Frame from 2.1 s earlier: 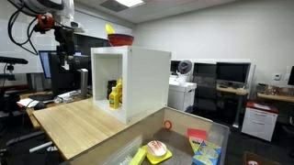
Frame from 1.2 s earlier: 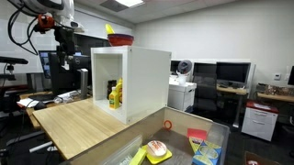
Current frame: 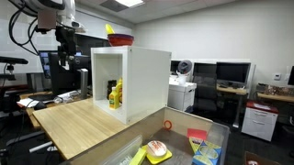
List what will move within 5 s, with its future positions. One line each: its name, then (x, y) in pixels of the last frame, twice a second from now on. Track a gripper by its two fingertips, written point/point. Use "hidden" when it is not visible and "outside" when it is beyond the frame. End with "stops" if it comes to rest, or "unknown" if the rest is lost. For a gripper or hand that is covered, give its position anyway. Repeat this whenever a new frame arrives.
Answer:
gripper: (71, 65)/(64, 66) (74, 65)/(68, 66) (79, 65)/(73, 66) (85, 65)/(80, 67) (92, 65)/(87, 67) (96, 64)/(91, 65) (102, 62)/(98, 64) (108, 63)/(104, 65) (109, 63)/(106, 65) (112, 60)/(111, 63) (115, 60)/(116, 63)

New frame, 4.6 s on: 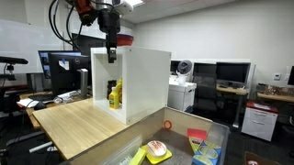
gripper: (113, 60)/(112, 63) (116, 61)/(117, 64) (122, 64)/(123, 67) (125, 69)/(129, 71) (131, 76)/(136, 77) (136, 84)/(140, 85) (141, 89)/(145, 89) (149, 94)/(152, 93) (155, 100)/(156, 98) stops

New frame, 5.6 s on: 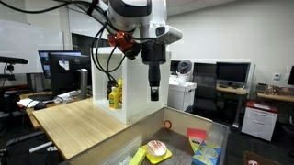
gripper: (155, 101)/(156, 99) (156, 101)/(154, 99) (158, 101)/(153, 99) (162, 98)/(153, 97) (166, 97)/(154, 97) (170, 97)/(154, 97) (172, 97)/(154, 97) (170, 99)/(152, 98) (167, 100)/(149, 98) (167, 106)/(149, 103) (168, 112)/(149, 107)

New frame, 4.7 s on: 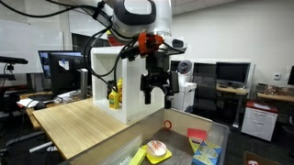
gripper: (167, 108)/(149, 104) (168, 113)/(149, 109) (171, 118)/(153, 112) (179, 121)/(160, 114) (181, 128)/(161, 120) (180, 130)/(160, 123) (176, 130)/(156, 124) (172, 134)/(153, 126) (173, 135)/(153, 127) (172, 137)/(152, 129) (168, 145)/(148, 135)

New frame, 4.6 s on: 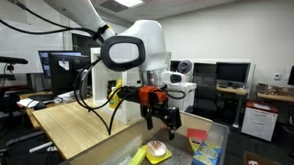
gripper: (171, 139)/(151, 130) (167, 147)/(147, 136) (162, 154)/(141, 143) (156, 159)/(134, 147) (152, 163)/(130, 152) outside/(127, 155) outside/(125, 157) stops

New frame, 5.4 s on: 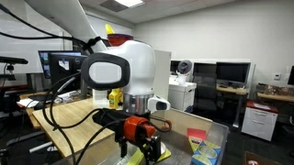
long yellow-green block: (136, 159) (134, 158) (132, 158) (132, 158) (132, 158) (133, 157) (137, 158) (141, 158) (144, 159) (148, 160) (150, 160)
gripper: outside/(125, 157) outside/(125, 157) outside/(126, 156) outside/(129, 157) outside/(129, 158) (156, 163)/(134, 155) (158, 163)/(137, 157) outside/(138, 160) outside/(142, 163) outside outside

